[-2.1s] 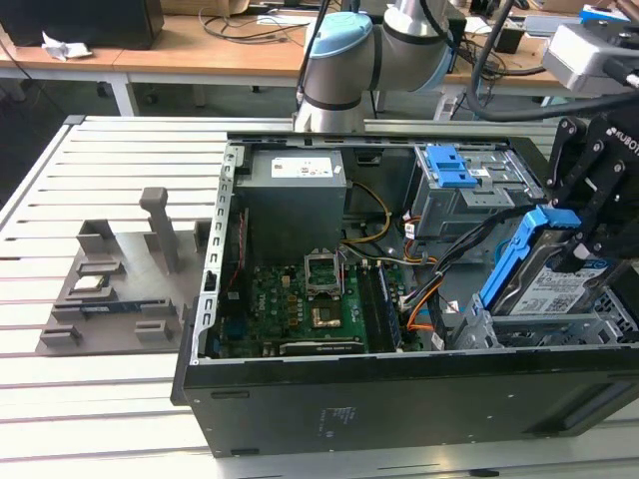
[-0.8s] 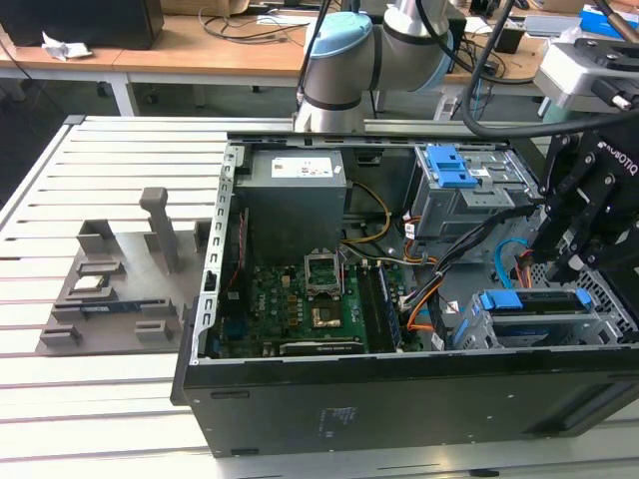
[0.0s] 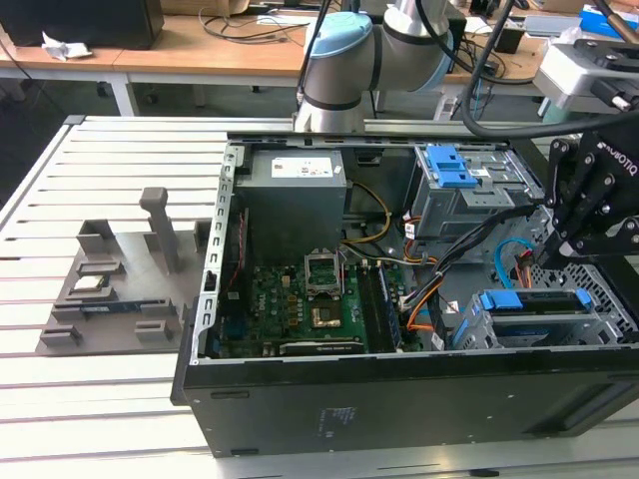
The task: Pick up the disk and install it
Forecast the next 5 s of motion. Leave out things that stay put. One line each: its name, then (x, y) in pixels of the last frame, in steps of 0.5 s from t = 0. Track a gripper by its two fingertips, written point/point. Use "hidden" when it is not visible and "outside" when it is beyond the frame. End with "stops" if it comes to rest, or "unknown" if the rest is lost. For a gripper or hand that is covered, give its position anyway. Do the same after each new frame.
black Robotiq gripper: (543, 266)/(537, 257) (548, 266)/(542, 256) (551, 265)/(544, 255) (550, 260)/(545, 252) (550, 256)/(545, 250) (549, 255)/(545, 250) (549, 260)/(545, 255) (549, 265)/(545, 259) (549, 270)/(545, 264) (550, 275)/(546, 269) (551, 281)/(547, 275)

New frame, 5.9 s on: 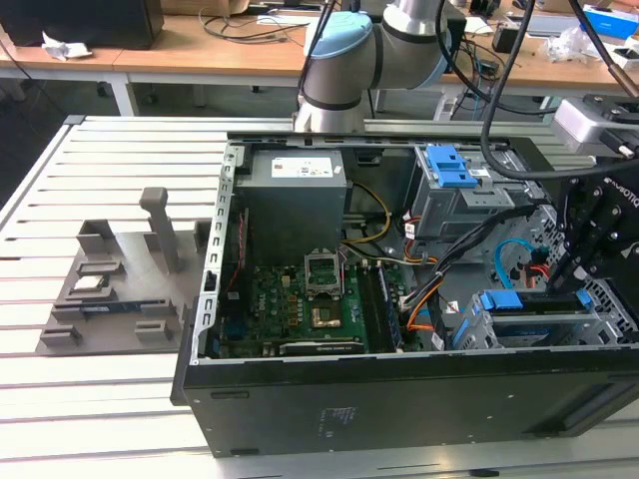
black Robotiq gripper: (552, 290)/(548, 285) (552, 293)/(548, 288) (552, 295)/(548, 290) (552, 296)/(548, 291) (552, 297)/(548, 291) (558, 294)/(550, 281) (564, 290)/(552, 272) (568, 279)/(557, 262) (576, 262)/(568, 250) stops

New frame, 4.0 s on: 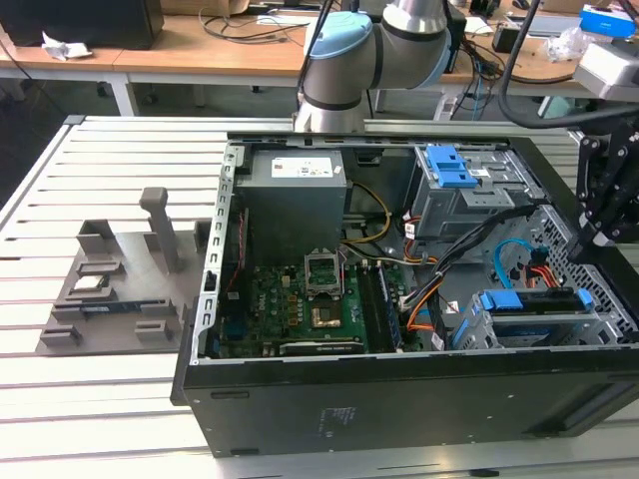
black Robotiq gripper: (576, 262)/(568, 250) (577, 262)/(569, 250) (572, 263)/(564, 250) (560, 264)/(552, 249) (548, 264)/(540, 248) (537, 265)/(528, 248) (532, 265)/(526, 253) (532, 271)/(528, 262) (534, 284)/(530, 275) (535, 289)/(531, 280) (536, 291)/(532, 283)

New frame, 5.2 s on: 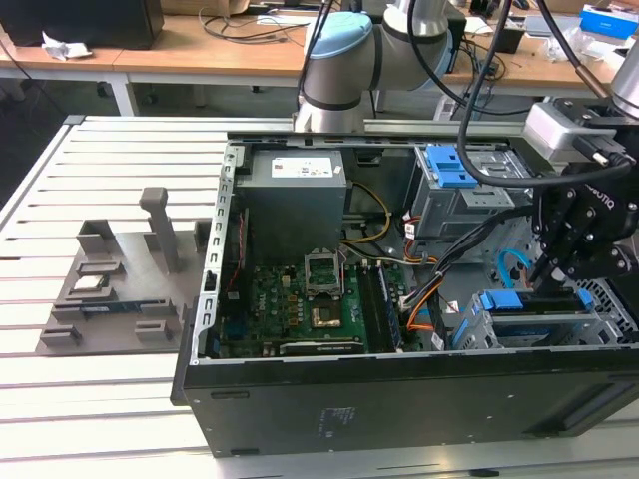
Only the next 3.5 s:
black Robotiq gripper: (536, 292)/(532, 284) (536, 294)/(532, 286) (537, 297)/(533, 288) (538, 299)/(532, 286) (540, 296)/(531, 280) (545, 273)/(536, 260) (551, 260)/(542, 248) (555, 251)/(547, 239)

